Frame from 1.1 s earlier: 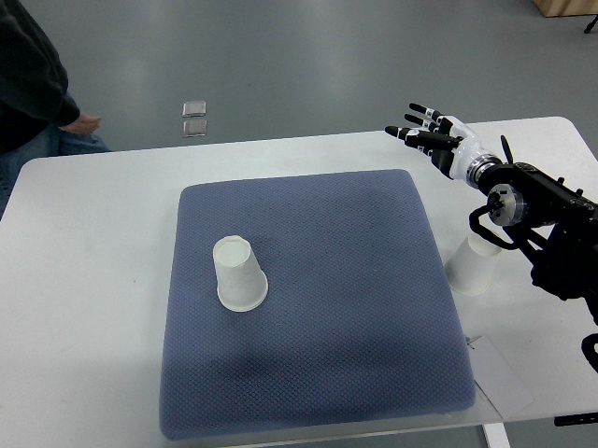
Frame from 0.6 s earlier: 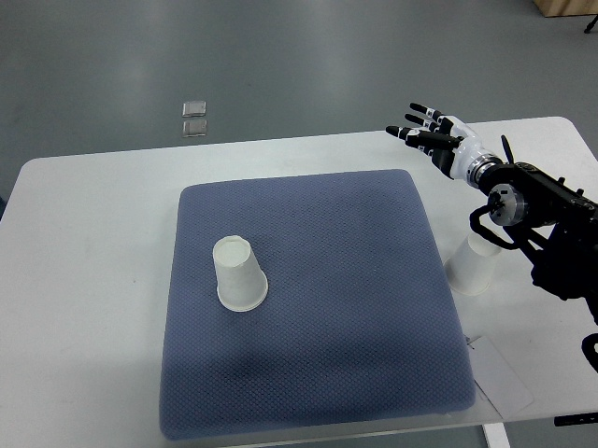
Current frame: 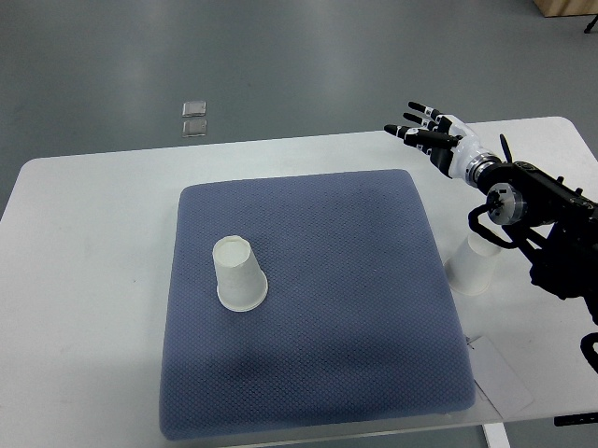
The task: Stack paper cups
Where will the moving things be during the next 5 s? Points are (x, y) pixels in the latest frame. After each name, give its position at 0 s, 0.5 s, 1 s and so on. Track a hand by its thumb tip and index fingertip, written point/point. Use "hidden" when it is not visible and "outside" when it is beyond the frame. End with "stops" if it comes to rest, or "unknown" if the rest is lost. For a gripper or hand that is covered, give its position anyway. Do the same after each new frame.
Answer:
white paper cup: (474, 263) (474, 263) (474, 263) (474, 263) (474, 263) (474, 263) (474, 263) (453, 244) (402, 197) (351, 150) (259, 158)
right robot hand: (405, 140)/(385, 129) (403, 138)/(384, 126) (441, 133)/(413, 127) (476, 191)/(442, 132) (487, 222)/(446, 167) (499, 252)/(450, 203) (499, 264)/(453, 222) (477, 249)/(435, 212) (426, 199)/(386, 166) (375, 150)/(337, 120) (284, 155)/(239, 129)

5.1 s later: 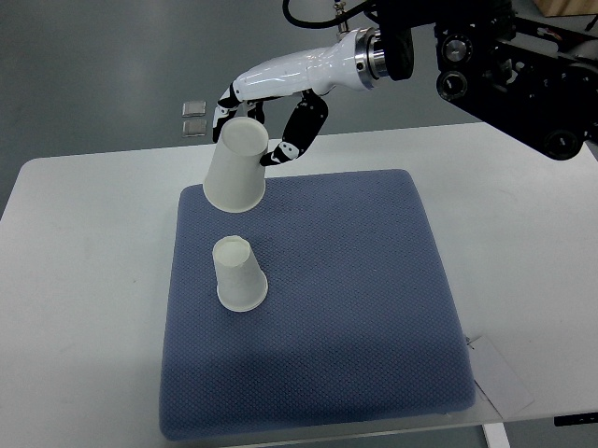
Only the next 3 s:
white paper cup: (236, 166) (208, 203) (225, 228) (234, 235) (238, 250) (238, 270) (238, 270)
right robot hand: (262, 162)/(215, 137) (233, 197)/(183, 177) (246, 222)/(198, 206) (256, 230)/(207, 215) (275, 217)/(221, 188) (301, 189)/(238, 138) (357, 120)/(362, 63)

